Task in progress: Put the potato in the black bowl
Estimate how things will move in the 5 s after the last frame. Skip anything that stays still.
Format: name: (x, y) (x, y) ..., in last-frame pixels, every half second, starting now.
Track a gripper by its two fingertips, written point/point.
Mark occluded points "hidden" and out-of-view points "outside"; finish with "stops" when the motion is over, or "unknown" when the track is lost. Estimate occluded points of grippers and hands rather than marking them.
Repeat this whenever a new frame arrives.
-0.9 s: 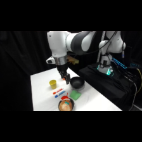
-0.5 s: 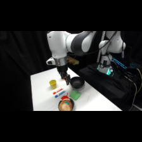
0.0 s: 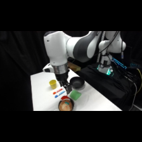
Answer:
brown plush potato with red hat: (65, 104) (65, 104) (66, 105) (66, 105) (66, 105) (66, 102) (66, 96) (69, 86) (72, 79) (75, 76) (75, 81)
robot gripper: (69, 93)/(62, 86) (66, 105)/(60, 98) (67, 109)/(62, 103) (66, 108)/(64, 105) (66, 107)/(65, 105) (66, 103)/(64, 102) (65, 95)/(63, 94) (67, 86)/(66, 84) (71, 78)/(70, 77) (75, 75)/(73, 74) (75, 78)/(72, 75)

